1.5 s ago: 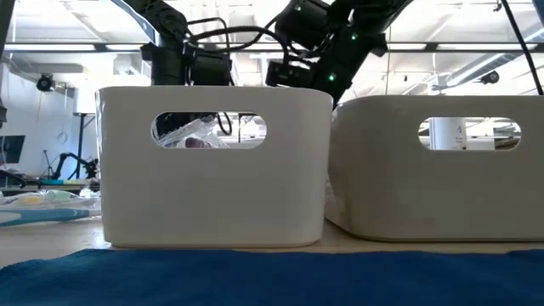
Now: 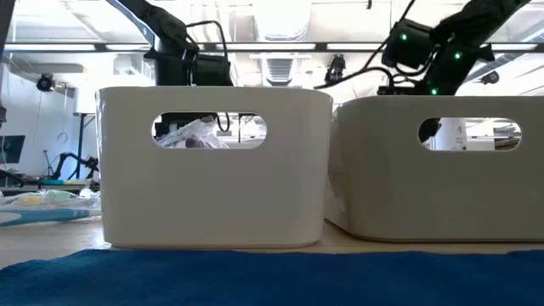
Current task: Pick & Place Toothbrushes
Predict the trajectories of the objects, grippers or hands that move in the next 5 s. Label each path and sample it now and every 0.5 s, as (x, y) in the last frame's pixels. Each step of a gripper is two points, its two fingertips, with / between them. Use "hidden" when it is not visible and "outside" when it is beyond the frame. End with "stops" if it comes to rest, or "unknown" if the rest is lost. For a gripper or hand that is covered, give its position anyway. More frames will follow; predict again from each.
robot's left gripper: (169, 166)/(177, 170) (181, 181)/(190, 182) (195, 182)/(204, 179) (187, 184)/(196, 181) (189, 184)/(197, 181) (191, 183)/(198, 178) (172, 153)/(179, 151) (185, 117)/(193, 114) (214, 106)/(222, 98) (219, 94)/(225, 85) (219, 94)/(225, 85)
robot's right gripper: (393, 161)/(393, 161) (393, 176)/(393, 176) (382, 166)/(382, 166) (391, 171)/(391, 171) (403, 178)/(403, 178) (403, 177)/(403, 177) (405, 167)/(405, 167) (454, 153)/(454, 153) (467, 160)/(471, 159) (452, 170)/(469, 168) (463, 188)/(482, 186)

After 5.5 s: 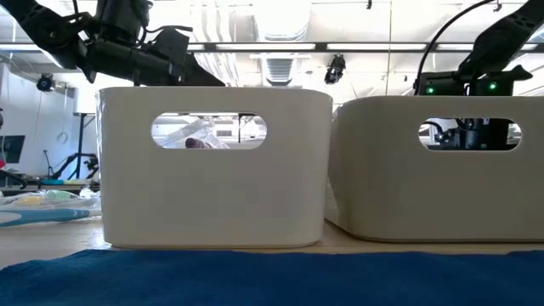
gray toothbrush in clear wrapper: hidden hidden (384, 82) (343, 23) (302, 4) (282, 3) (266, 3) (251, 3) (246, 23) (242, 42) (243, 21)
robot's left gripper: (219, 94)/(225, 85) (220, 94)/(225, 85) (220, 95)/(225, 86) (229, 55)/(226, 40) outside outside outside outside outside (251, 31)/(251, 29) outside
robot's right gripper: (476, 206)/(490, 205) (476, 202)/(477, 202) (395, 109)/(395, 110) (336, 8)/(336, 8) outside outside outside outside outside (380, 44)/(393, 49) (432, 59)/(448, 59)

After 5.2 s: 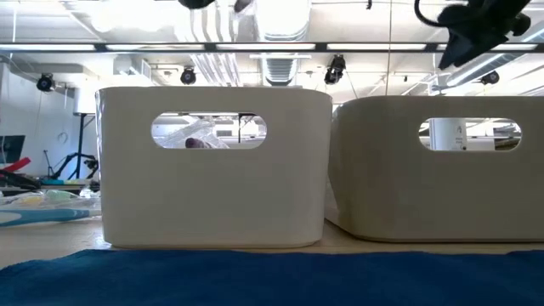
gray toothbrush in clear wrapper: (246, 2) (293, 7) (273, 44) (252, 82) (231, 119) hidden hidden hidden hidden hidden hidden
robot's left gripper: outside outside (273, 52)/(277, 50) (247, 90)/(250, 88) (242, 113)/(246, 112) (241, 145)/(245, 144) (243, 164)/(250, 161) (227, 162)/(261, 144) (230, 110)/(265, 82) (223, 69)/(258, 25) (221, 106)/(257, 77)
robot's right gripper: (440, 68)/(454, 65) (458, 82)/(470, 76) stops

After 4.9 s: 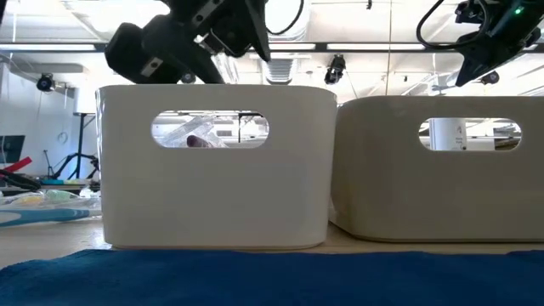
robot's left gripper: (221, 97)/(258, 65) (209, 121)/(239, 99) (189, 28)/outside (154, 109)/(161, 90) (184, 71)/(188, 67) (179, 43)/(185, 37) (142, 116)/(155, 115) (143, 145)/(157, 140) (139, 171)/(154, 168) (137, 201)/(153, 202) (136, 208)/(144, 209)
robot's right gripper: (457, 85)/(470, 78) (458, 84)/(469, 78) (457, 85)/(470, 78) (458, 84)/(469, 78) (448, 86)/(452, 84) stops

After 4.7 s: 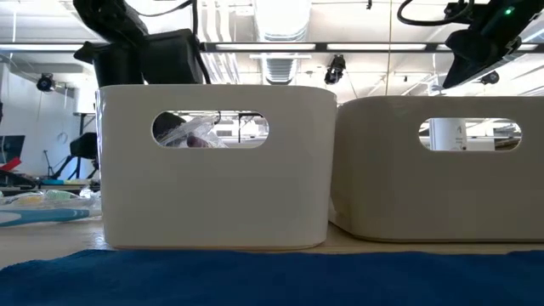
pink toothbrush in clear wrapper: hidden hidden hidden hidden hidden (277, 10) (275, 4) (275, 3) (275, 3) (294, 13) (321, 40)
robot's left gripper: (134, 209)/(149, 211) (141, 206)/(144, 207) (154, 174)/(156, 174) (192, 103)/(194, 102) (255, 23)/(256, 21) outside outside outside outside outside (250, 11)/(253, 7)
robot's right gripper: (444, 87)/(452, 84) (444, 87)/(452, 84) (444, 87)/(452, 84) (414, 91)/(419, 91) (376, 40)/(375, 46) (350, 20)/(348, 27) (303, 2)/(303, 15) outside/(270, 6) (260, 5)/(261, 6) (265, 3)/(265, 4) (329, 63)/(329, 64)

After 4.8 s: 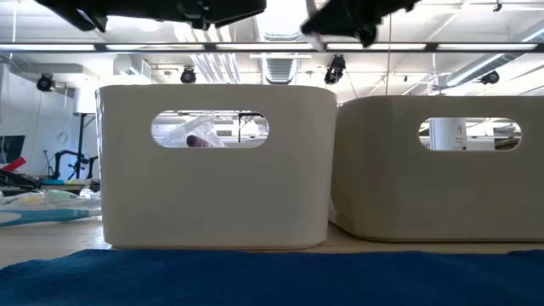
pink toothbrush in clear wrapper: (313, 23) (334, 65) (347, 90) hidden hidden hidden hidden hidden hidden hidden hidden
robot's left gripper: (263, 7)/(266, 4) (240, 15)/(242, 10) (230, 40)/(234, 40) (218, 44)/(220, 45) stops
robot's right gripper: (300, 30)/(301, 31) (353, 91)/(354, 92) (363, 113)/(364, 114) (378, 140)/(380, 140) (383, 158)/(384, 158) (383, 160)/(384, 160) (381, 161)/(382, 161) (386, 181)/(387, 181) (378, 184)/(384, 184) (362, 157)/(378, 160) (356, 106)/(369, 109)

